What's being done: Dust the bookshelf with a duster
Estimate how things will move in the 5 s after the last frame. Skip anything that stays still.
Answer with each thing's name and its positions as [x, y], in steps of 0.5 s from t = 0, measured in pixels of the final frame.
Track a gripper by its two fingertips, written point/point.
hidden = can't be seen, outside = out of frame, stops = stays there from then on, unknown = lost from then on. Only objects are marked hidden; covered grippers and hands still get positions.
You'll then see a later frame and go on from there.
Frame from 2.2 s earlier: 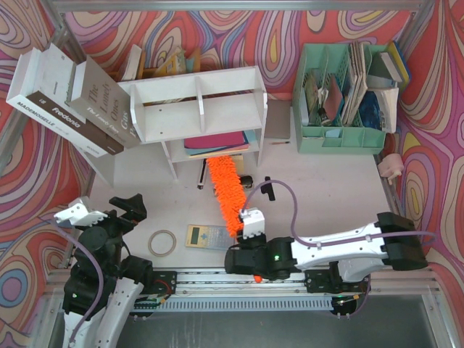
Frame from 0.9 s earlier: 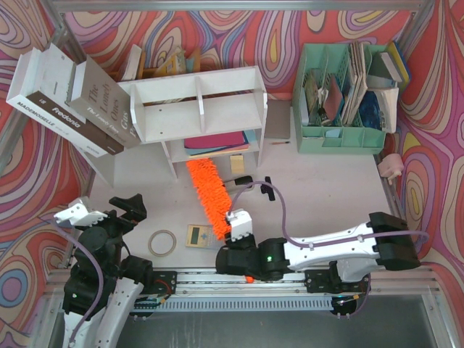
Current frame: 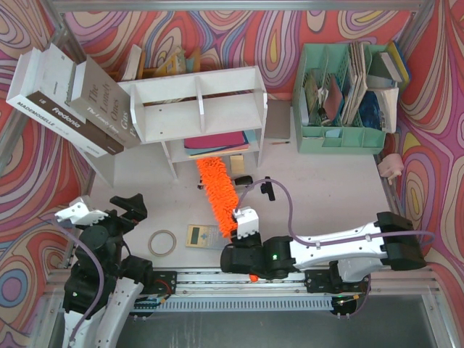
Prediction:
orange fluffy duster: [221, 197] [202, 202] [207, 200] [212, 199] [208, 199] [214, 198] [220, 196] [221, 195] [243, 195] [253, 194] [245, 192]
robot's right gripper: [235, 247]/[242, 245] [220, 247]/[226, 244] [233, 246]/[240, 244] [233, 246]/[239, 244] [220, 247]/[226, 243] [245, 245]/[252, 243] [224, 246]/[231, 244] [222, 244]/[229, 242] [253, 242]/[260, 241] [261, 243]/[268, 243] [257, 233]/[264, 233]

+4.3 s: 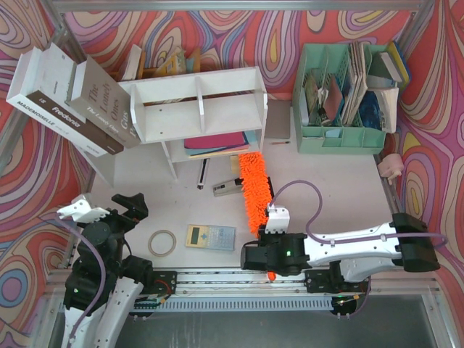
orange fluffy duster: [257, 195] [248, 193] [239, 191] [226, 191] [204, 197] [202, 198] [203, 199] [204, 202] [210, 206] [212, 214] [200, 223]
robot's left gripper: [119, 207]/[141, 194] [119, 207]/[141, 194] [119, 207]/[141, 194] [119, 207]/[141, 194] [119, 207]/[141, 194] [119, 207]/[141, 194] [119, 207]/[141, 193] [119, 207]/[140, 193] [119, 207]/[141, 193] [115, 208]/[137, 193] [107, 211]/[128, 195]
robot's right gripper: [261, 244]/[268, 244] [255, 236]/[262, 236] [258, 242]/[264, 242] [236, 235]/[243, 233] [222, 246]/[229, 243] [219, 243]/[225, 240] [227, 250]/[233, 247] [226, 247]/[232, 244] [232, 252]/[238, 248] [247, 260]/[253, 256] [246, 270]/[251, 265]

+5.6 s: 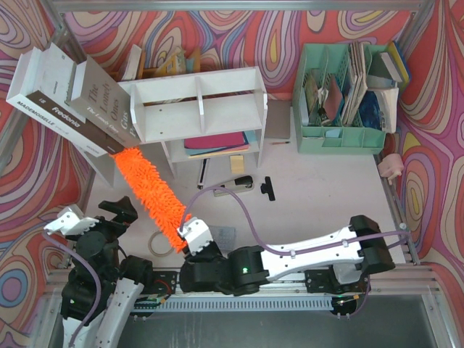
orange fluffy duster: [154, 201] [165, 189] [165, 182] [165, 185] [166, 183] [165, 184] [165, 184] [164, 189] [161, 190] [166, 189] [166, 186]
robot's right gripper: [194, 257]/[200, 252] [188, 238]/[196, 235] [187, 238]/[194, 236] [182, 240]/[189, 237] [183, 239]/[190, 237] [184, 239]/[191, 237] [181, 241]/[188, 238] [178, 241]/[185, 239] [181, 243]/[188, 241] [182, 243]/[190, 240] [184, 245]/[191, 243]

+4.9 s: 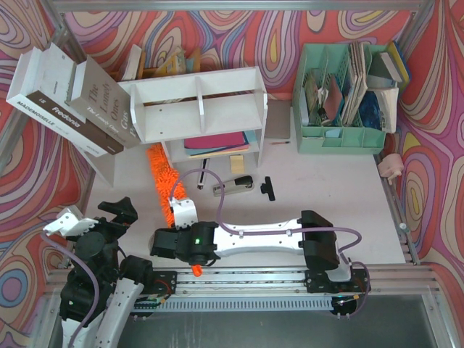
orange fluffy duster: [166, 186] [163, 189] [147, 194] [140, 197] [142, 196] [138, 193] [139, 194] [140, 198] [139, 198] [138, 192] [138, 188]
robot's right gripper: [185, 245]/[191, 243] [181, 246]/[188, 244] [174, 244]/[182, 240] [160, 251]/[167, 246] [176, 242]/[183, 239] [160, 245]/[167, 241] [166, 246]/[172, 242] [167, 248]/[173, 244] [179, 249]/[185, 244] [168, 238]/[174, 233] [169, 237]/[175, 233]

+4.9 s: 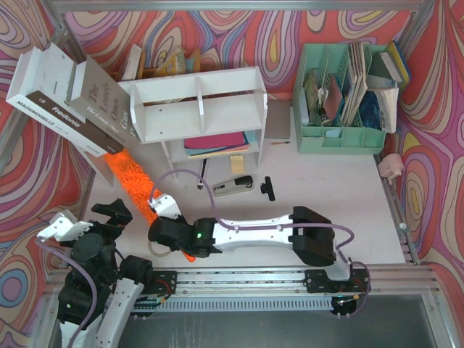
orange fluffy duster: [138, 187] [137, 193] [142, 205] [139, 201] [150, 192] [149, 194] [142, 195] [167, 191] [154, 195] [140, 198] [162, 192]
robot's right gripper: [169, 237]/[174, 233] [169, 239]/[174, 235] [185, 257]/[190, 252] [177, 251]/[182, 245] [180, 242]/[186, 237] [190, 238]/[197, 234] [172, 248]/[178, 243] [185, 242]/[191, 239] [188, 243]/[195, 240] [173, 251]/[179, 246] [190, 241]/[197, 238]

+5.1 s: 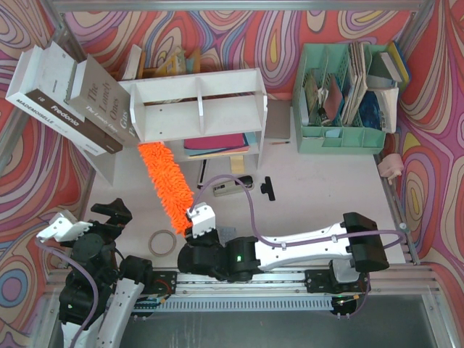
orange fluffy duster: [170, 190] [172, 189] [156, 197] [147, 197] [142, 191] [134, 177] [133, 170] [142, 182] [151, 194] [154, 205] [148, 210]
robot's left gripper: [99, 218]/[119, 199] [99, 218]/[119, 199] [99, 218]/[118, 199] [98, 218]/[118, 199] [98, 218]/[118, 199] [98, 218]/[117, 199] [96, 220]/[114, 200] [97, 219]/[114, 199] [107, 200]/[119, 185] [141, 189]/[146, 177] [140, 189]/[141, 186]
robot's right gripper: [191, 240]/[198, 237] [201, 241]/[207, 237] [219, 244]/[223, 238] [197, 219]/[201, 211] [202, 220]/[206, 212] [207, 223]/[210, 216] [205, 217]/[209, 209] [221, 231]/[225, 224] [231, 227]/[234, 219] [227, 239]/[229, 231] [224, 235]/[227, 227]

